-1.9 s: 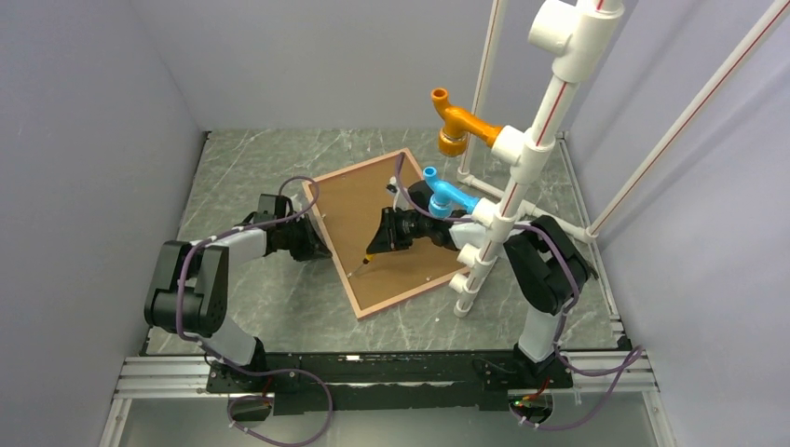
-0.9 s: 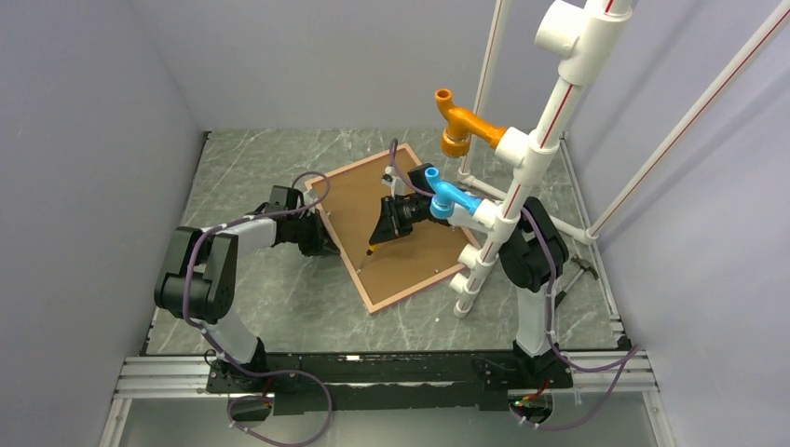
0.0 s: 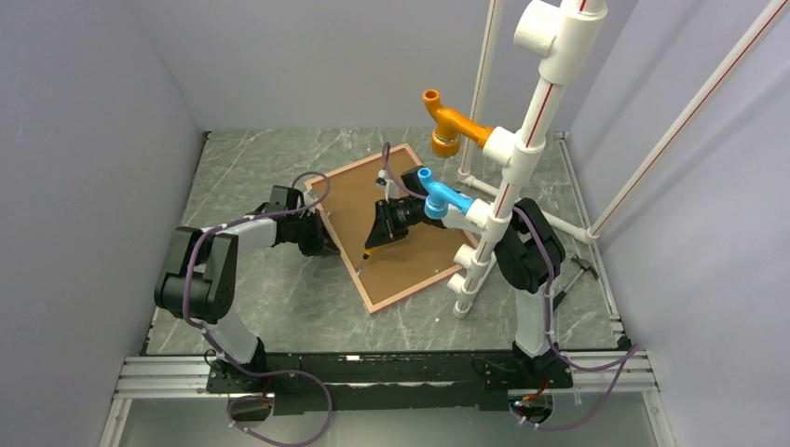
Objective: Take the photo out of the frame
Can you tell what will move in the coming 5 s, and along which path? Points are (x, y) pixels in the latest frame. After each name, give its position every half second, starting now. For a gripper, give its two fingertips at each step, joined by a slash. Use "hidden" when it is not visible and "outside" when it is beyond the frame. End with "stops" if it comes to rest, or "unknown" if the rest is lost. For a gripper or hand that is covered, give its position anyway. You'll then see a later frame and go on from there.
wooden picture frame: (390, 222) (390, 222) (390, 222) (390, 222) (390, 223) (386, 225) (367, 234) (359, 240) stops
orange-handled screwdriver: (368, 252) (374, 257) (413, 230) (437, 232) (448, 233) hidden hidden (509, 288) hidden hidden hidden
robot's left gripper: (340, 251)/(340, 251) (340, 252)/(340, 252) (320, 252)/(339, 245) (311, 256)/(337, 240) (317, 254)/(341, 237) (333, 244)/(336, 242) (317, 269)/(319, 265) (314, 284)/(320, 274) (309, 265)/(331, 254) (347, 243)/(364, 250) (399, 274)/(416, 280)
robot's right gripper: (366, 247)/(368, 247) (372, 251)/(375, 250) (410, 225)/(413, 226) (438, 226)/(442, 227) (448, 229)/(452, 230) (475, 232)/(479, 233) (505, 257)/(510, 259) (511, 284)/(516, 286) (505, 281)/(510, 283) (501, 242)/(506, 244) (503, 248)/(508, 250)

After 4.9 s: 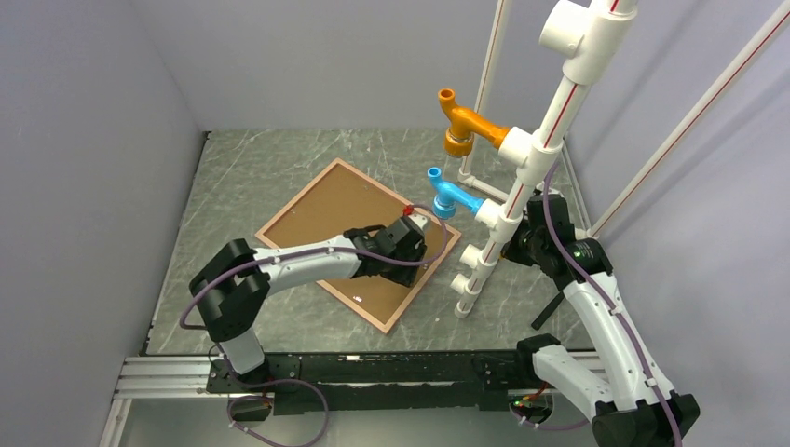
wooden picture frame: (359, 240) (358, 239) (357, 238) (336, 236) (331, 232) (331, 228) (331, 228) (331, 228) (346, 230) (355, 233) (357, 235)
robot's left gripper: (398, 273)/(414, 279) (408, 286)/(418, 289) (410, 287)/(415, 288) (387, 278)/(392, 277) (403, 229)/(403, 229) (334, 210)/(364, 202) (225, 236)/(250, 219) (230, 241)/(249, 230) (249, 252)/(250, 251) (284, 258)/(307, 250) (354, 280)/(369, 301)
robot's right gripper: (503, 248)/(508, 249) (499, 252)/(504, 253) (497, 253)/(501, 254) (493, 253)/(498, 255) (493, 248)/(498, 250) (493, 245)/(498, 247) (486, 247)/(490, 248) stops

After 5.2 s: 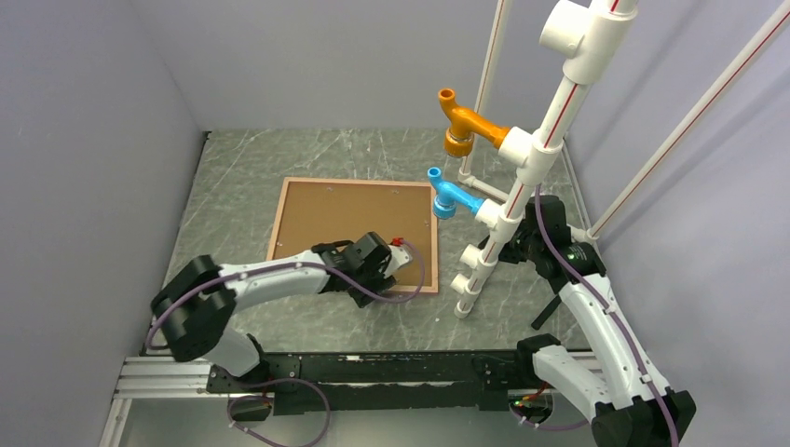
wooden picture frame: (357, 235) (356, 232) (348, 222) (350, 223) (353, 224) (348, 224) (348, 223) (364, 233) (373, 237) stops
orange-handled screwdriver: hidden hidden hidden hidden (467, 235) (458, 238) (458, 239) (453, 239) (436, 249) (423, 258) (422, 259)
robot's left gripper: (358, 278)/(369, 297) (363, 279)/(369, 288) (364, 267)/(373, 274) (393, 241)/(401, 240) (380, 236)/(395, 232) (347, 282)/(368, 286) (352, 297)/(365, 300) (394, 309)/(405, 311) (397, 290)/(411, 290) (334, 297)/(352, 293) (325, 312)/(344, 305)
robot's right gripper: (482, 246)/(487, 247) (483, 247)/(488, 248) (483, 245)/(488, 246) (481, 232)/(485, 234) (468, 229)/(472, 230) (456, 232)/(460, 232) (460, 230)/(464, 231) (456, 235)/(460, 236) (436, 243)/(440, 243) (421, 253)/(425, 252) (419, 257)/(423, 256)

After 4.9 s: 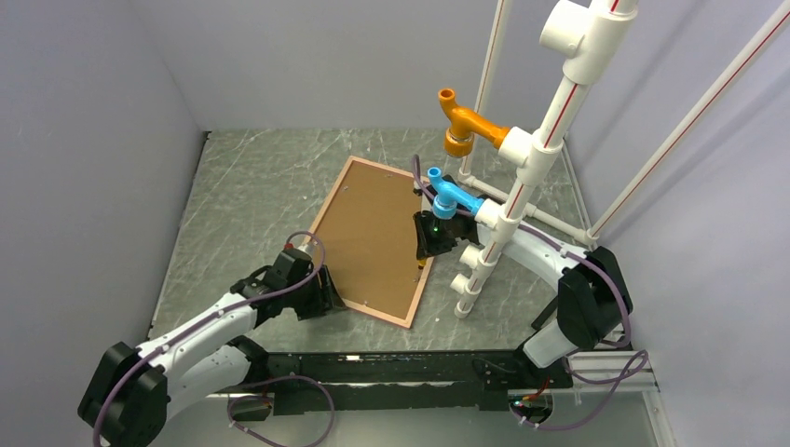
wooden picture frame: (373, 237) (373, 237) (373, 237) (374, 235) (377, 232) (377, 232) (377, 232) (377, 232) (375, 233) (364, 237) (357, 243)
orange-handled screwdriver: (422, 259) (422, 259) (421, 263) (422, 262) (427, 253) (431, 246) (435, 241) (446, 253) (447, 256) (441, 258) (433, 260)
robot's left gripper: (326, 311)/(344, 305) (326, 309)/(344, 302) (333, 300)/(350, 294) (336, 298)/(354, 291) (339, 294)/(357, 288) (329, 289)/(355, 284) (292, 228)/(321, 223) (312, 214)/(329, 212) (324, 218)/(324, 218) (292, 254)/(292, 253) (319, 281)/(319, 281)
robot's right gripper: (420, 256)/(424, 255) (420, 257)/(424, 255) (419, 262)/(423, 261) (419, 257)/(423, 256) (423, 242)/(427, 241) (425, 233)/(429, 233) (434, 229)/(438, 228) (443, 244)/(447, 244) (443, 247)/(447, 246) (439, 249)/(443, 249) (424, 250)/(427, 249)

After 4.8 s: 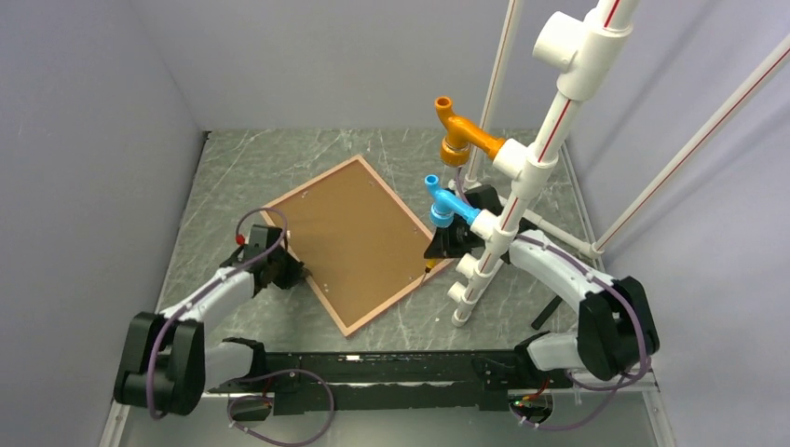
wooden picture frame: (354, 241) (362, 248) (364, 249) (366, 247) (372, 238) stops
orange-handled screwdriver: (431, 263) (438, 252) (441, 253) (441, 255) (437, 257) (435, 258) (440, 247) hidden hidden hidden hidden
robot's left gripper: (307, 274)/(308, 273) (319, 292)/(326, 282) (324, 294)/(339, 281) (332, 301)/(345, 290) (337, 300)/(349, 291) (342, 301)/(348, 296) (333, 308)/(349, 298) (326, 307)/(346, 298) (323, 313)/(345, 300) (310, 292)/(330, 275) (315, 282)/(331, 269)
robot's right gripper: (427, 254)/(430, 254) (432, 237)/(436, 237) (438, 243)/(442, 243) (436, 248)/(440, 248) (431, 249)/(435, 250) (430, 247)/(434, 247) (438, 237)/(442, 238) (481, 221)/(486, 222) (484, 218)/(488, 217) (474, 216)/(481, 212) (459, 215)/(484, 209)

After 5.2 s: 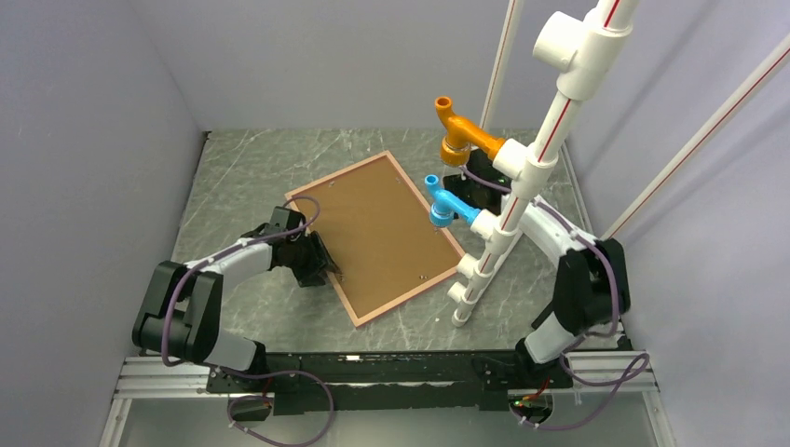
wooden picture frame: (377, 235) (377, 235) (376, 232) (374, 230) (370, 229) (367, 232) (362, 237) (360, 239) (359, 241) (358, 242) (353, 243)
robot's left gripper: (324, 281)/(339, 271) (324, 270)/(341, 258) (358, 241)/(370, 230) (387, 191)/(398, 178) (402, 195)/(412, 183) (395, 195)/(405, 185) (398, 191)/(411, 182) (401, 191)/(406, 188) (402, 196)/(407, 193) (404, 196)/(404, 196) (398, 203)/(398, 203)
robot's right gripper: (452, 214)/(479, 210) (448, 238)/(463, 238) (449, 238)/(452, 237) (445, 229)/(448, 228) (437, 227)/(440, 226) (436, 228)/(439, 226) (429, 232)/(433, 230) (427, 234)/(430, 232) (426, 237)/(430, 235) (427, 241)/(431, 239) (420, 231)/(438, 228)

